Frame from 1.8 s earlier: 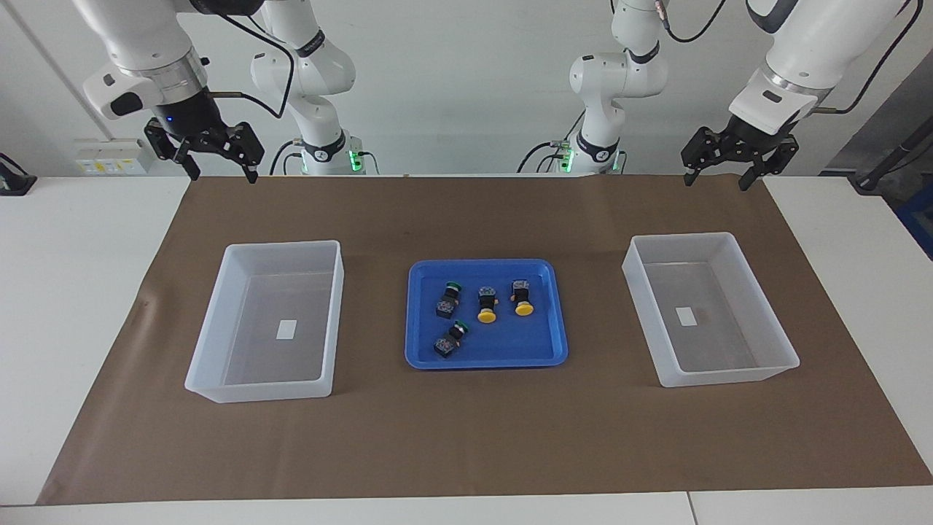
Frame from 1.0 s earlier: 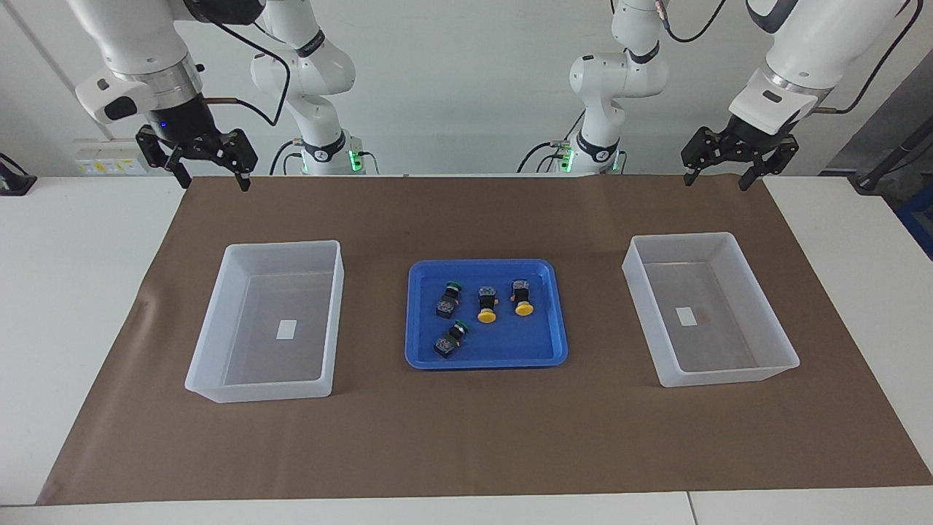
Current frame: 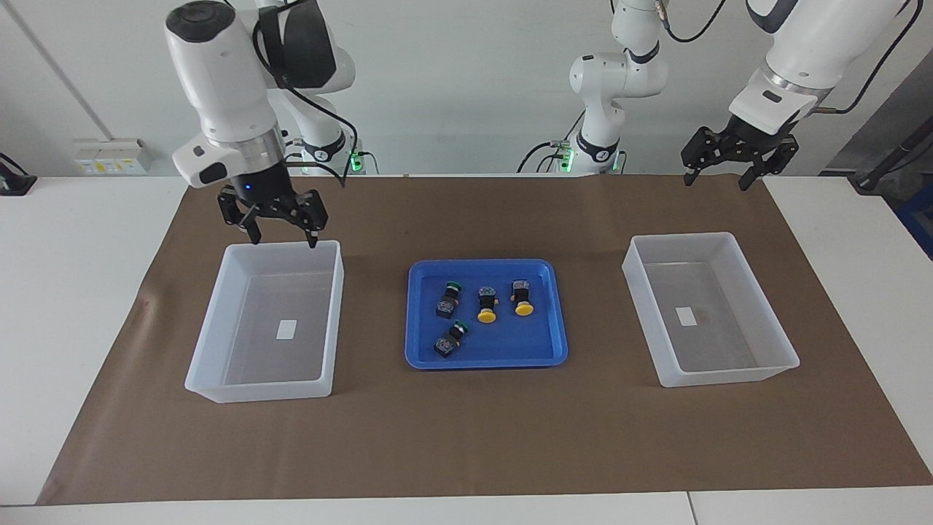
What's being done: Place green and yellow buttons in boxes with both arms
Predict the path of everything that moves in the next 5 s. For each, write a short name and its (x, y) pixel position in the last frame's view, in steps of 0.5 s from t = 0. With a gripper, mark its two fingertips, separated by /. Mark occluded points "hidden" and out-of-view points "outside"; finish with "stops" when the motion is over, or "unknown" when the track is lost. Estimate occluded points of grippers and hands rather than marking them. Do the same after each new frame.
green push button: (450, 340) (450, 340) (450, 340) (450, 340) (450, 340) (448, 339) (404, 314) (307, 318) (246, 338) (260, 347) (262, 346)
yellow push button: (522, 298) (522, 298) (522, 298) (522, 298) (522, 298) (522, 298) (523, 299) (550, 300) (619, 298) (713, 306) (741, 307)
robot's left gripper: (691, 181)/(742, 185) (691, 181)/(742, 185) (686, 197)/(738, 201) (642, 216)/(692, 223) (565, 249)/(608, 256) (530, 277)/(570, 283) (508, 297)/(543, 300) (524, 305)/(540, 305) (603, 303)/(620, 302) (703, 311)/(723, 310) (729, 311)/(748, 311)
robot's right gripper: (263, 243)/(315, 247) (377, 308)/(420, 317) (425, 325)/(464, 337) (427, 333)/(466, 345) (429, 334)/(466, 345) (439, 339)/(457, 344) (416, 309)/(435, 314) (305, 314)/(327, 316) (243, 336)/(264, 335) (254, 347)/(276, 346) (248, 331)/(293, 330)

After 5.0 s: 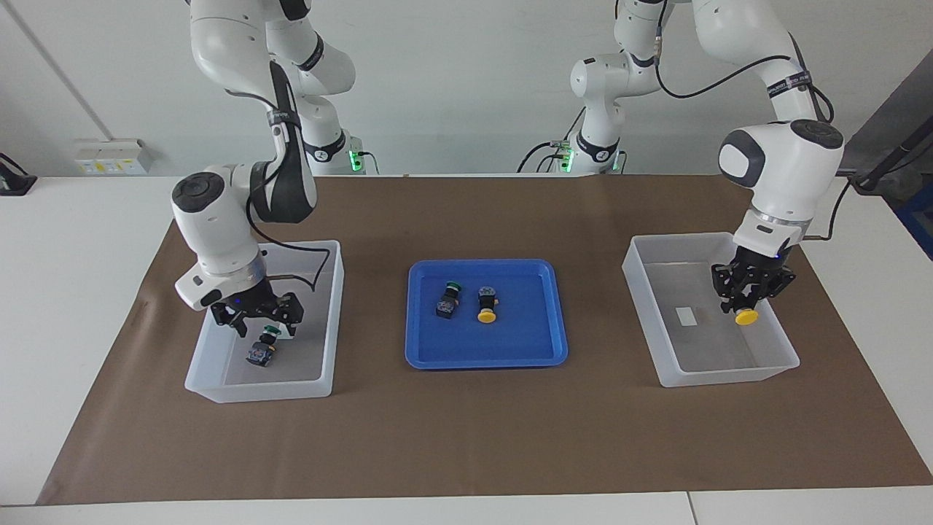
green push button: (448, 300) (448, 300) (448, 300) (448, 300) (447, 301) (424, 301) (345, 299) (278, 310) (289, 317) (295, 320) (296, 321)
yellow push button: (742, 306) (721, 331) (706, 344) (697, 353) stops
yellow push button: (487, 305) (487, 305) (487, 305) (487, 305) (487, 305) (487, 305) (487, 305) (487, 305) (490, 307) (537, 307) (625, 311)
robot's left gripper: (729, 311)/(749, 311) (709, 336)/(727, 337) (696, 348)/(714, 350) (689, 347)/(732, 350) (696, 308)/(741, 313) (630, 293)/(675, 300) (542, 286)/(584, 293) (476, 297)/(514, 304) (479, 309)/(498, 312) (506, 310)/(524, 311) (610, 314)/(629, 314)
robot's right gripper: (247, 332)/(292, 332) (339, 294)/(383, 302) (415, 286)/(454, 298) (432, 292)/(469, 302) (439, 302)/(458, 308) (429, 305)/(446, 311) (337, 297)/(358, 301) (268, 309)/(290, 310) (286, 319)/(305, 320) (279, 318)/(310, 320) (255, 298)/(301, 301)

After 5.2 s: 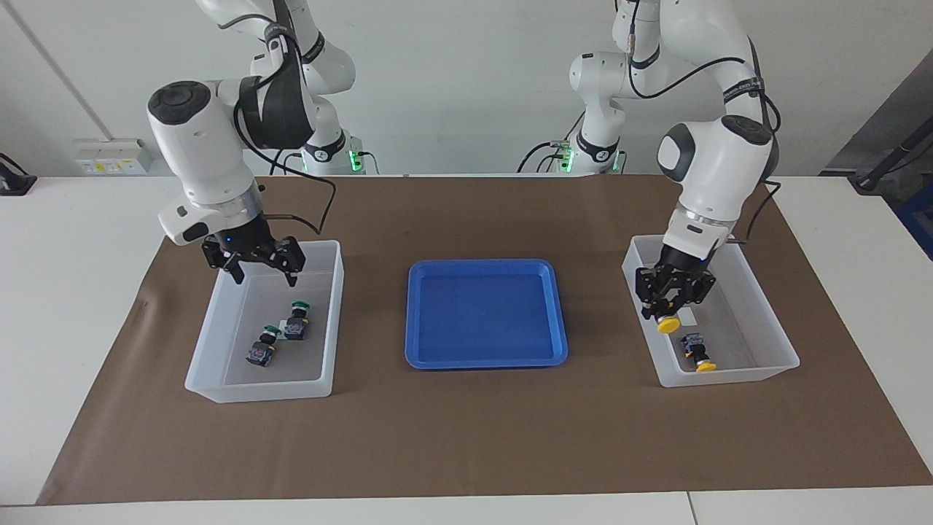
yellow push button: (665, 314) (739, 312) (759, 319) (744, 344) (728, 353) stops
robot's left gripper: (650, 317)/(670, 317) (723, 315)/(744, 316) (747, 319)/(769, 320) (731, 349)/(750, 349) (716, 358)/(734, 358) (708, 353)/(747, 353) (712, 336)/(755, 338) (681, 310)/(726, 317) (682, 286)/(731, 293) (698, 240)/(751, 244) (708, 199)/(763, 203)
robot's right gripper: (242, 280)/(291, 283) (215, 221)/(267, 225) (190, 182)/(243, 188) (194, 188)/(247, 193) (195, 189)/(247, 193) (186, 189)/(239, 193) stops

